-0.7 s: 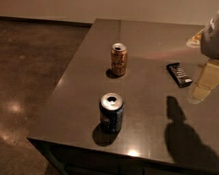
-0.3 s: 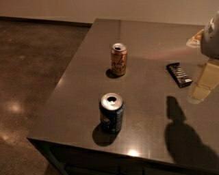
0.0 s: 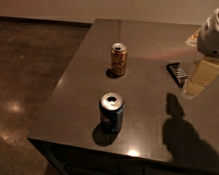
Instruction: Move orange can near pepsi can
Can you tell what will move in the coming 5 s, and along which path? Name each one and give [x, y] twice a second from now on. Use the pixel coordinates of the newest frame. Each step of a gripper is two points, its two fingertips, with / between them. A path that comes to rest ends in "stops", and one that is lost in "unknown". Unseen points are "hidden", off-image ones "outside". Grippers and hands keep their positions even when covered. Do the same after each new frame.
orange LaCroix can: [119, 60] [119, 60] [119, 60] [119, 60] [119, 60] [119, 60] [119, 59] [119, 58] [122, 57] [129, 56] [139, 60]
robot gripper: [186, 96]/[187, 42] [166, 84]/[181, 41] [149, 74]/[170, 40] [134, 66]/[157, 39] [121, 63]/[145, 39] [116, 64]/[139, 39] [114, 63]/[132, 42] [113, 60]/[123, 46] [118, 58]/[123, 45] [126, 57]/[128, 42] [137, 61]/[137, 45]

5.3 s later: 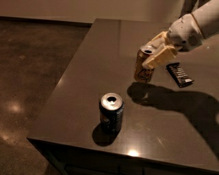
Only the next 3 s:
orange LaCroix can: [145, 64] [144, 73] [141, 83] [136, 90] [132, 97] stops
robot gripper: [144, 66]/[143, 48] [145, 76]/[140, 57] [142, 87]/[135, 66] [138, 95]/[130, 73] [133, 103]/[124, 80] [134, 106]/[123, 79] [140, 112]/[122, 72]

